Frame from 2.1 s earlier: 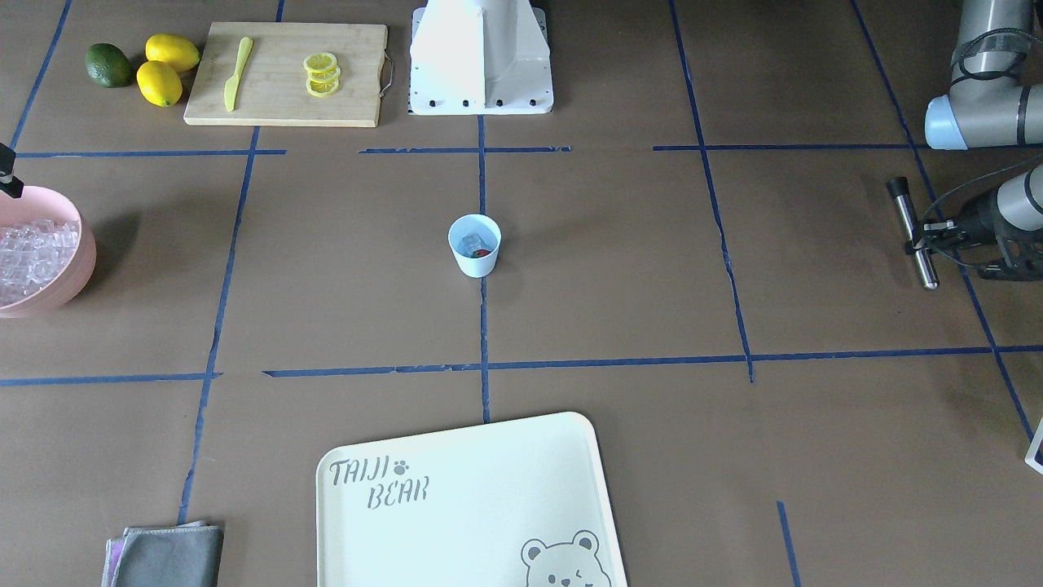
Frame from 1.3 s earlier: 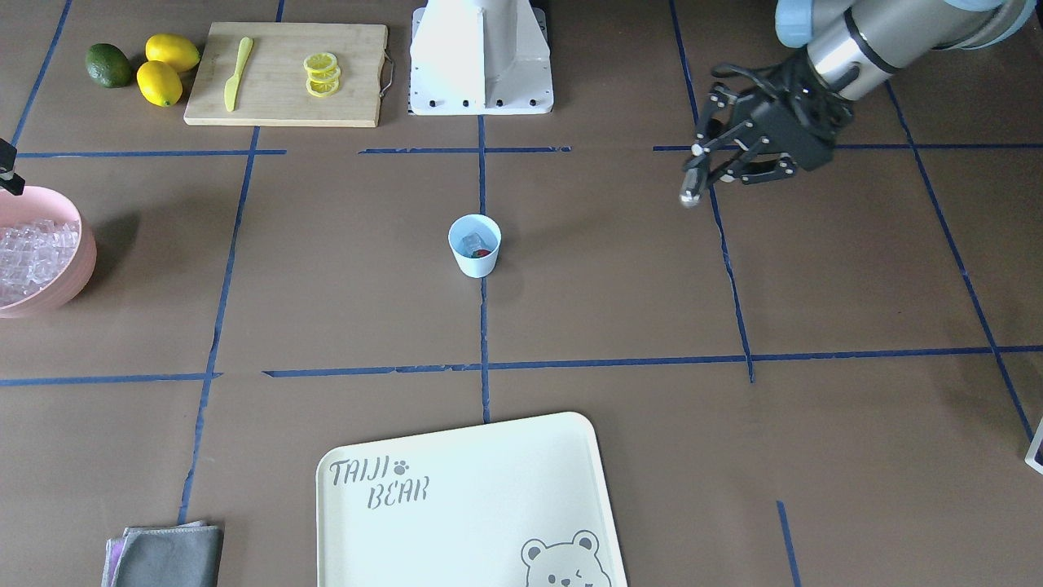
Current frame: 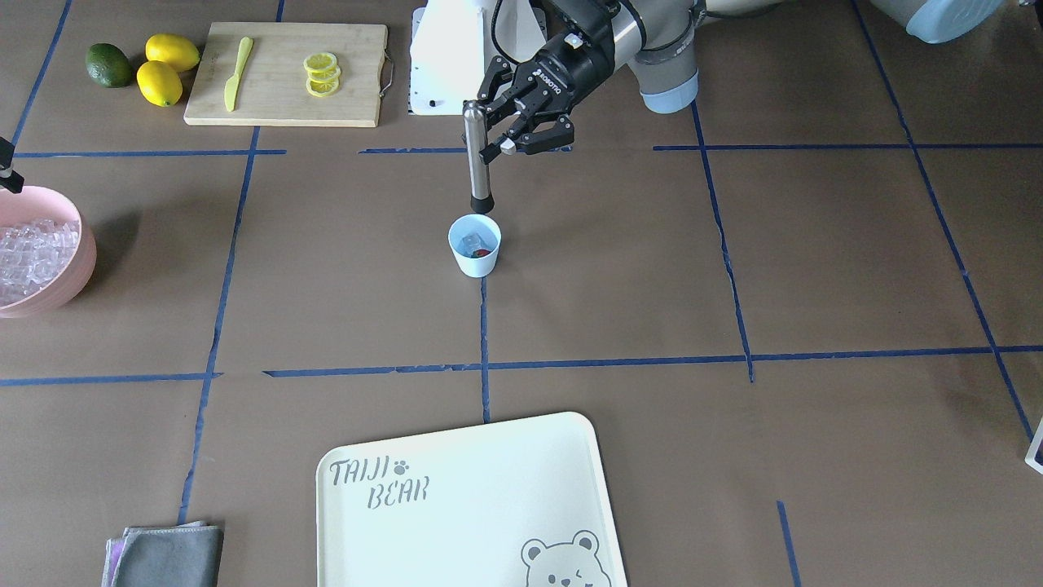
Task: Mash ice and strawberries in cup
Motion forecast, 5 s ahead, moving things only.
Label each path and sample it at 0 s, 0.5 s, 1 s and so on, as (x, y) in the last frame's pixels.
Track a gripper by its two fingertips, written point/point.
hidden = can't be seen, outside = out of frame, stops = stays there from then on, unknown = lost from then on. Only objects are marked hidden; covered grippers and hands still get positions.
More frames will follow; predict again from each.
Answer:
steel muddler with black tip: (477, 158) (475, 171) (472, 182) (469, 192) (466, 201) (466, 201) (464, 187) (462, 172) (533, 189) (686, 241) (814, 277)
robot's left gripper: (485, 156)/(469, 141) (481, 169)/(466, 155) (472, 189)/(457, 174) (466, 196)/(452, 182) (466, 198)/(452, 184) (465, 198)/(452, 184) (459, 185)/(445, 171) (458, 164)/(441, 151) (539, 205)/(517, 197) (705, 289)/(682, 284) (844, 295)/(822, 291)

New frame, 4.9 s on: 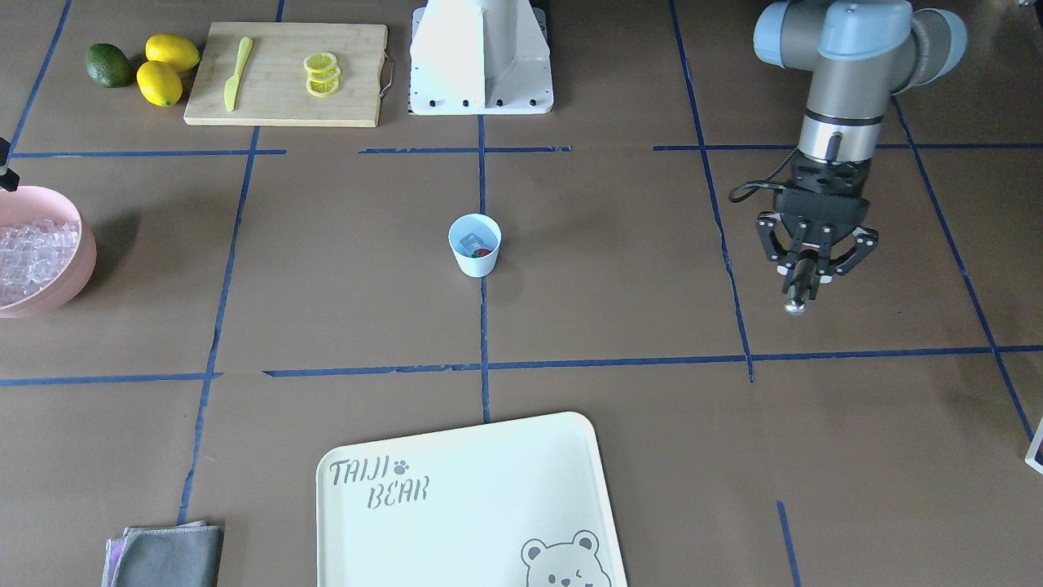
steel muddler with black tip: (802, 280) (854, 265) (906, 249) (932, 243) (930, 247) (928, 250) stops
robot's left gripper: (814, 299)/(792, 294) (905, 277)/(885, 275) (944, 260)/(927, 261) (953, 268)/(937, 270) (948, 269)/(932, 271) (936, 269)/(920, 270) (936, 268)/(919, 269) (939, 267)/(915, 269) (954, 265)/(903, 267) (1002, 242)/(946, 234) outside
robot's right gripper: (14, 184)/outside (15, 184)/outside (14, 183)/outside (15, 182)/outside (15, 182)/outside (15, 181)/outside (15, 180)/outside (15, 180)/outside (13, 180)/outside outside outside

